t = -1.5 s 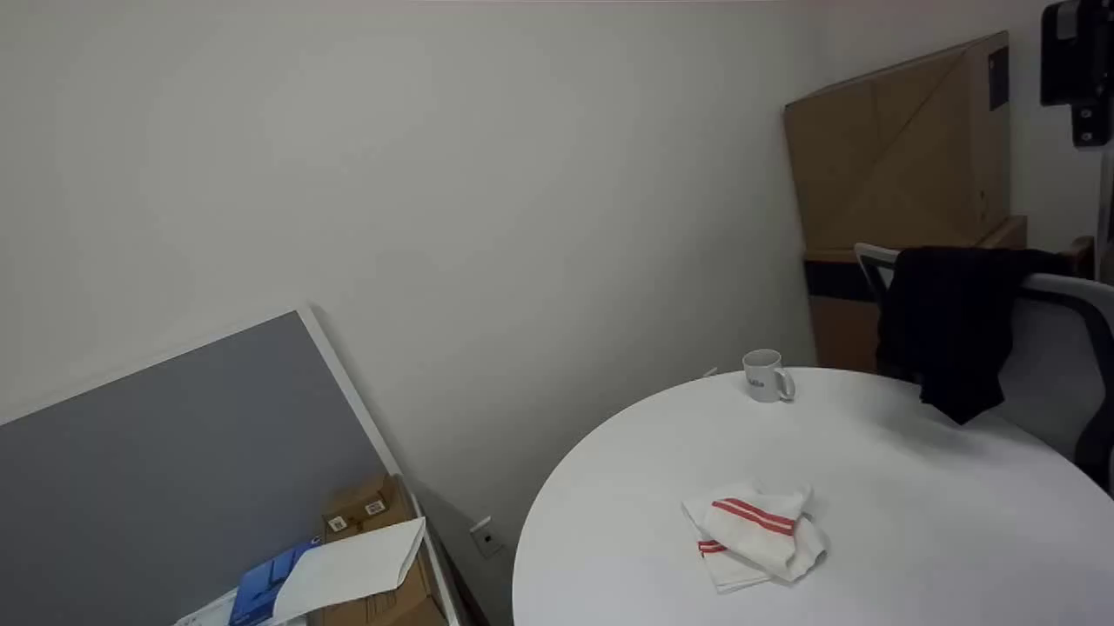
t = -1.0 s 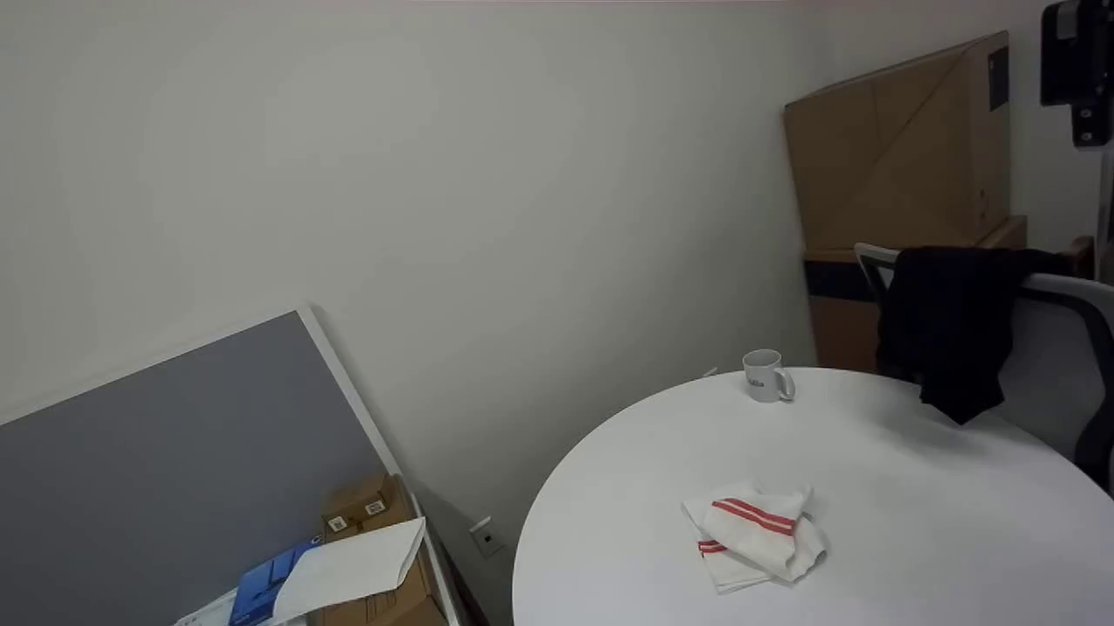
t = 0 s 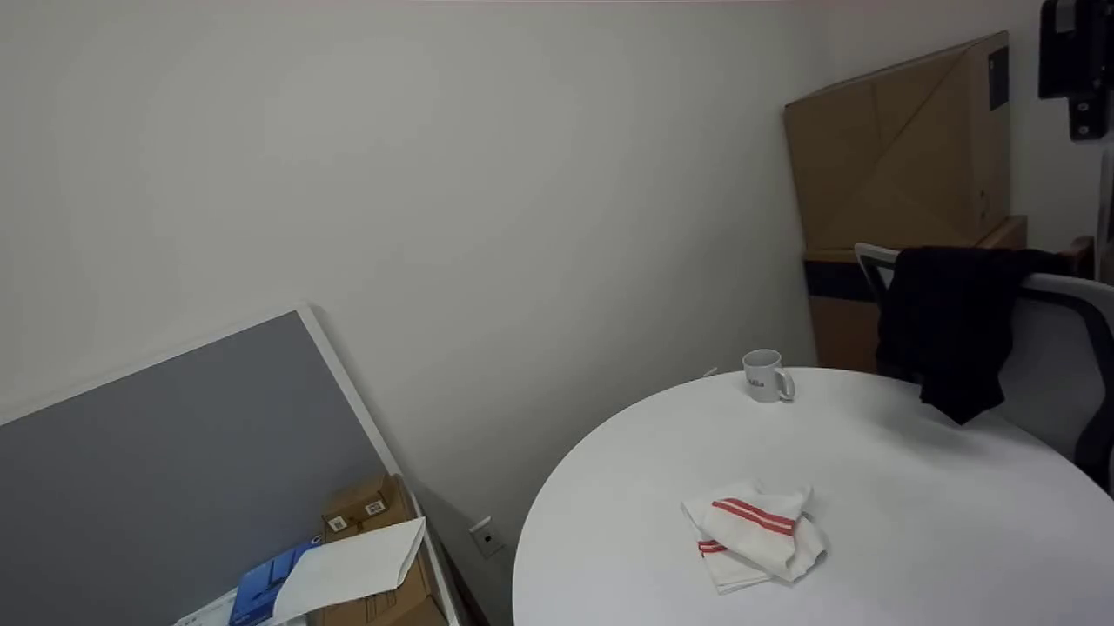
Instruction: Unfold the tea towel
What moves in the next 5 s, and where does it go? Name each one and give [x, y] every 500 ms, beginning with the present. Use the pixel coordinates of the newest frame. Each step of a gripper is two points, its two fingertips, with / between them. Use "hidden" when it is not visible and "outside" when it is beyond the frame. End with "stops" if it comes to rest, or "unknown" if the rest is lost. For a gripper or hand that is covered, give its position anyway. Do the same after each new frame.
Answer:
gripper: outside/[1098, 135] [1066, 25]/[987, 83] [943, 109]/[871, 146] [914, 171]/[846, 201] [943, 227]/[876, 256] [942, 224]/[875, 253] [942, 224]/[875, 253] [942, 225]/[875, 254] [899, 283]/[842, 312] [829, 365]/[778, 391] [819, 415]/[767, 435]

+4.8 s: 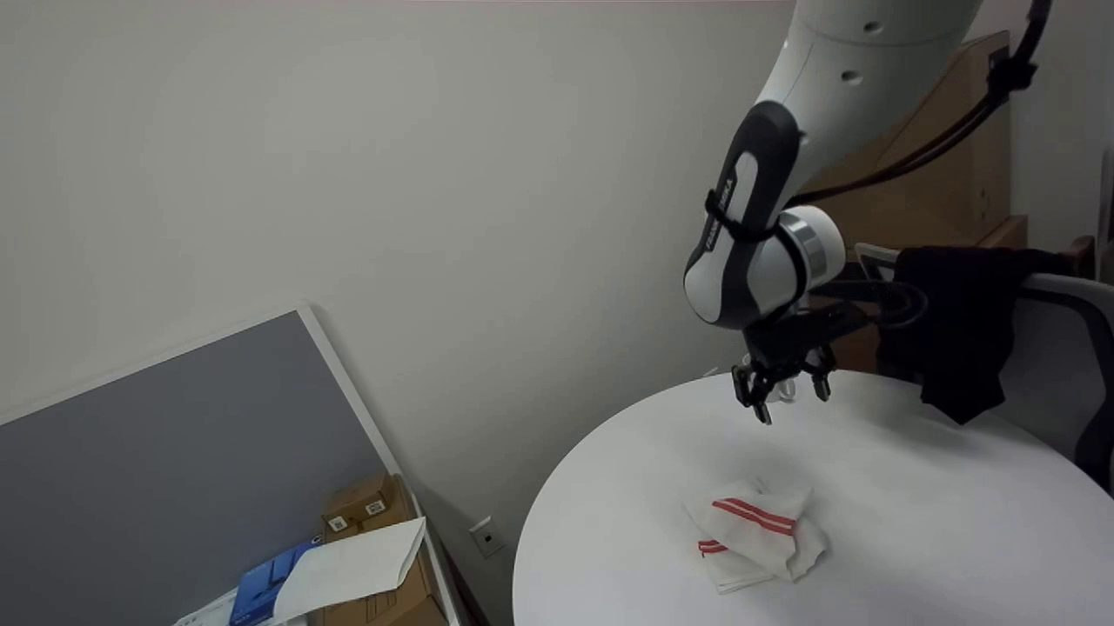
white tea towel with red stripes: [755, 536] [755, 536] [755, 536] [755, 536] [755, 536] [755, 534] [755, 507] [751, 463] [770, 415] [790, 359] [785, 326]
gripper: [822, 399]/[770, 422] [817, 436]/[763, 451] [833, 467]/[775, 480] [829, 482]/[773, 494] [809, 500]/[784, 505] [798, 498]/[793, 499] [770, 414]/[765, 415] [757, 302]/[752, 303] [762, 225]/[758, 227] [760, 159]/[755, 160] [745, 110]/[740, 112]

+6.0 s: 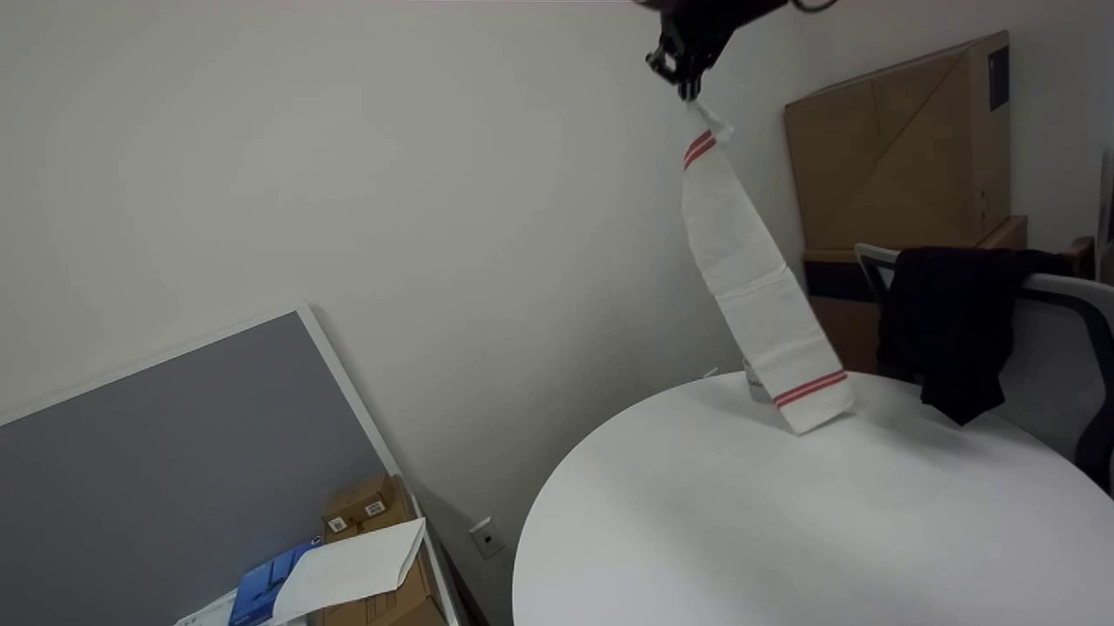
white tea towel with red stripes: [755, 287] [689, 388] [686, 431] [688, 457] [691, 481] [700, 504] [723, 515] [735, 531] [739, 544] stops
gripper: [691, 98]/[687, 100] [630, 240]/[626, 242] [618, 308]/[614, 310] [596, 359]/[594, 362] [597, 393]/[597, 395] [650, 421]/[653, 422] [705, 414]/[710, 413] [683, 443]/[692, 442] [654, 442]/[697, 439] [645, 396]/[687, 406] [701, 361]/[722, 381]

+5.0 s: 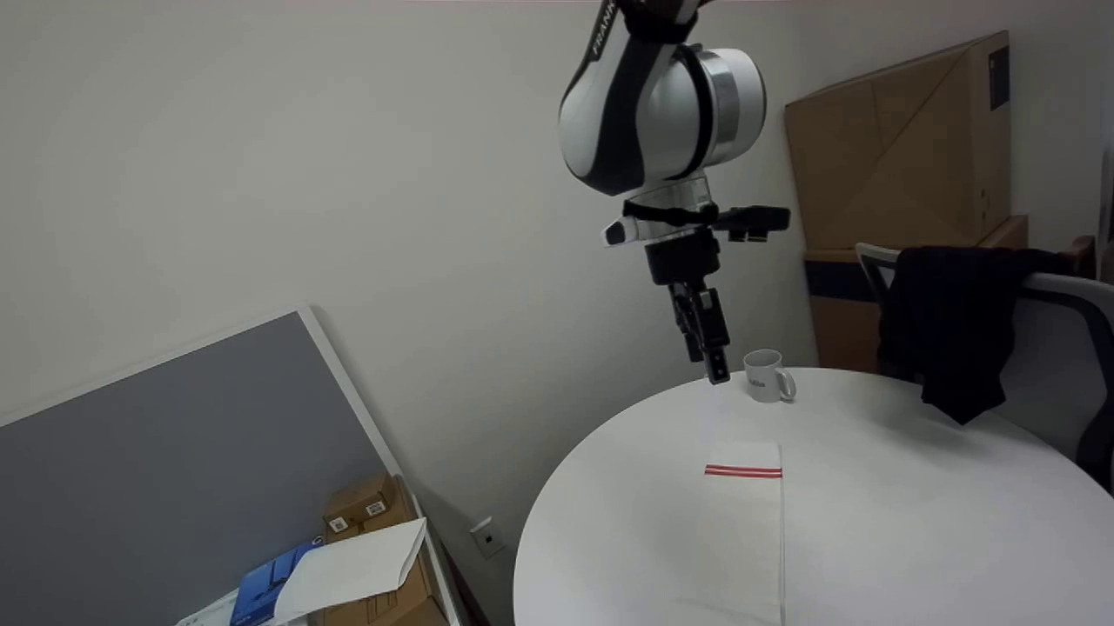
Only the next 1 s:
gripper: [701, 361]/[722, 381] [754, 363]/[753, 395] [816, 370]/[790, 404]

